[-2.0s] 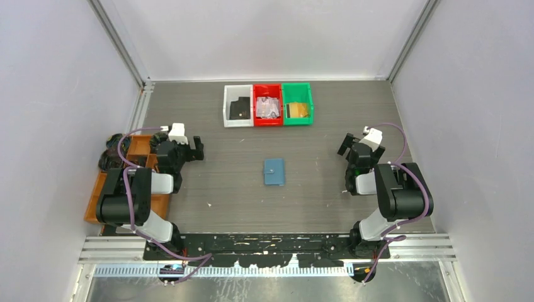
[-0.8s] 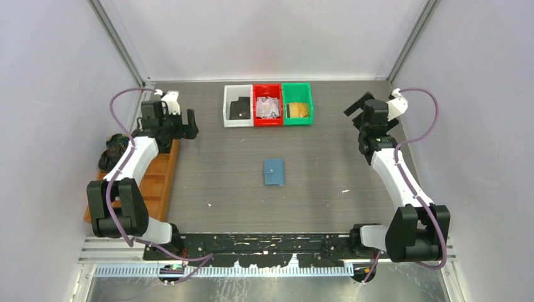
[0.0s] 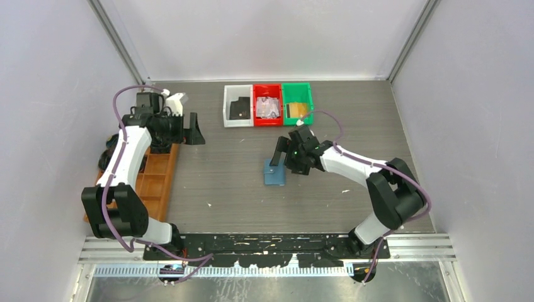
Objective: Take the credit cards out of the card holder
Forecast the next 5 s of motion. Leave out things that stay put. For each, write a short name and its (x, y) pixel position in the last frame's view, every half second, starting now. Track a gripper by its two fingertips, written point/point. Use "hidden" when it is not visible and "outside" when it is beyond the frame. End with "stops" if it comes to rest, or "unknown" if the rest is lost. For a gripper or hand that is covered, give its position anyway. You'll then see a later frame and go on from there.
blue card holder: (274, 172) (275, 172) (275, 172) (272, 174) (265, 178) (262, 180) (262, 180) (262, 180) (260, 181) (261, 181) (269, 179)
robot's right gripper: (272, 165)/(292, 172) (264, 174)/(287, 175) (264, 178)/(287, 175) (263, 178)/(284, 175) (250, 166)/(269, 162) (254, 175)/(278, 172) (249, 171)/(268, 172) (251, 177)/(265, 179) (251, 179)/(264, 181) (243, 179)/(257, 182) (250, 182)/(262, 184)

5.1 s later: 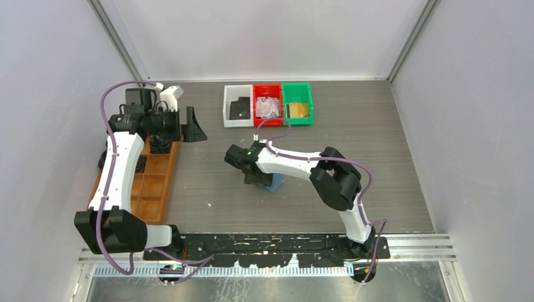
blue card holder: (271, 179) (277, 175) (276, 175) (274, 175) (266, 173) (242, 166) (236, 158) (232, 159) (227, 169) (227, 172) (233, 154)
robot's left gripper: (187, 135)/(206, 136) (185, 134)/(205, 136) (185, 134)/(205, 136) (185, 134)/(205, 136) (193, 143)/(211, 143) (205, 148)/(218, 155) (215, 152)/(223, 172) (223, 154)/(226, 164) (222, 165)/(222, 166) (228, 169)/(227, 170) (234, 150)/(234, 151)
robot's right gripper: (257, 182)/(269, 184) (264, 179)/(276, 179) (266, 178)/(276, 178) (268, 179)/(271, 180) (266, 173)/(266, 173) (239, 148)/(240, 148) (229, 141)/(229, 141) (224, 141)/(225, 141) (218, 145)/(237, 141) (249, 148)/(268, 160) (240, 134)/(245, 157)

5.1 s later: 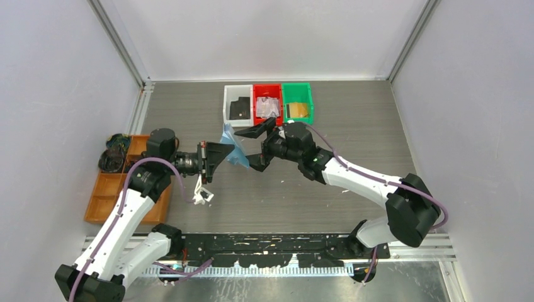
blue card holder: (234, 148) (237, 144) (235, 138) (249, 128) (257, 141) (256, 160) (252, 162) (243, 155) (233, 149) stops
robot's left gripper: (234, 148)/(234, 148) (234, 142)/(234, 142) (232, 139)/(231, 140) (217, 144)/(220, 174) (219, 130)/(230, 147) (230, 144)/(230, 148) (228, 149)/(228, 150) (223, 134)/(223, 135) (219, 123)/(220, 124) (216, 121)/(225, 131) (215, 145)/(220, 162)
robot's right gripper: (236, 134)/(239, 158) (244, 136)/(246, 160) (239, 130)/(238, 138) (251, 107)/(252, 109) (257, 125)/(258, 123) (251, 148)/(252, 145) (246, 156)/(246, 150) (242, 159)/(242, 148) (236, 155)/(238, 148) (241, 143)/(242, 143) (241, 142)/(242, 142)

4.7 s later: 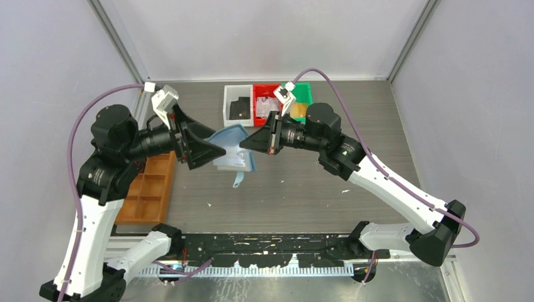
blue card holder: (231, 149) (228, 151) (226, 156) (225, 151) (225, 150) (227, 151) (229, 156) (233, 162) (235, 170) (237, 173) (235, 160)
silver credit card with dark stripe: (231, 158) (229, 163) (230, 170) (231, 167) (231, 165) (232, 164) (229, 160) (221, 149) (221, 161) (222, 165) (221, 153)
robot's left gripper: (216, 133)/(226, 150) (206, 138)/(218, 164) (215, 149)/(220, 162) (221, 145)/(222, 147) (222, 146)/(222, 147) (222, 145)/(222, 146) (221, 144)/(226, 157) (216, 145)/(223, 163) (220, 152)/(222, 156) (226, 165)/(226, 167) (226, 157)/(226, 158)
robot's right gripper: (241, 143)/(241, 143) (240, 147)/(240, 147) (238, 155)/(238, 155) (238, 159)/(237, 157) (254, 168)/(253, 160) (247, 164)/(247, 156) (235, 154)/(234, 151) (238, 151)/(238, 151) (237, 162)/(238, 162) (236, 165)/(237, 164) (240, 151)/(243, 148)

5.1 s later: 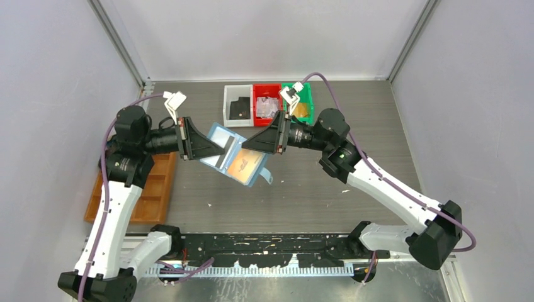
blue card holder: (234, 155) (232, 154) (230, 156) (227, 153) (223, 142) stops
silver credit card with dark stripe: (220, 148) (216, 148) (215, 149) (214, 150) (212, 140) stops
robot's left gripper: (223, 149)/(224, 150) (222, 148)/(221, 149) (222, 148)/(222, 148) (220, 147)/(220, 147) (215, 137)/(216, 137) (218, 138)/(218, 138) stops
robot's right gripper: (242, 145)/(243, 144) (239, 151)/(239, 151) (240, 153)/(240, 153) (240, 147)/(246, 145) (247, 126)/(251, 127) (231, 139)/(233, 141) (227, 143)/(229, 146) (220, 146)/(220, 147) (222, 147)/(222, 147) (227, 149)/(227, 150) (225, 145)/(225, 146)

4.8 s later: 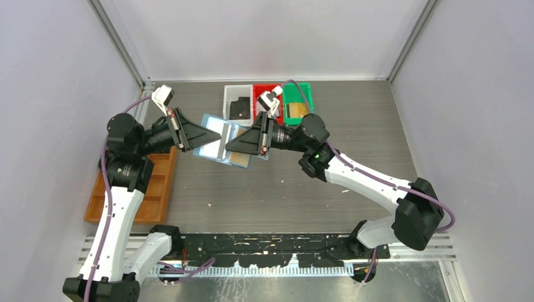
silver credit card with dark stripe: (215, 138) (217, 140) (222, 139) (222, 137) (223, 137) hidden hidden hidden hidden (267, 108) (267, 108)
robot's left gripper: (220, 135)/(220, 135) (221, 136)/(221, 136) (220, 134)/(220, 134) (219, 133)/(219, 133) (216, 128)/(216, 128) stops
robot's right gripper: (226, 145)/(225, 146) (228, 146)/(228, 146) (234, 147)/(233, 147) (230, 141)/(229, 141) (246, 131)/(246, 131) (271, 80)/(271, 80) (276, 105)/(277, 105) (266, 112)/(267, 111) (263, 112)/(273, 109) (276, 93)/(286, 93) (279, 100)/(288, 100)

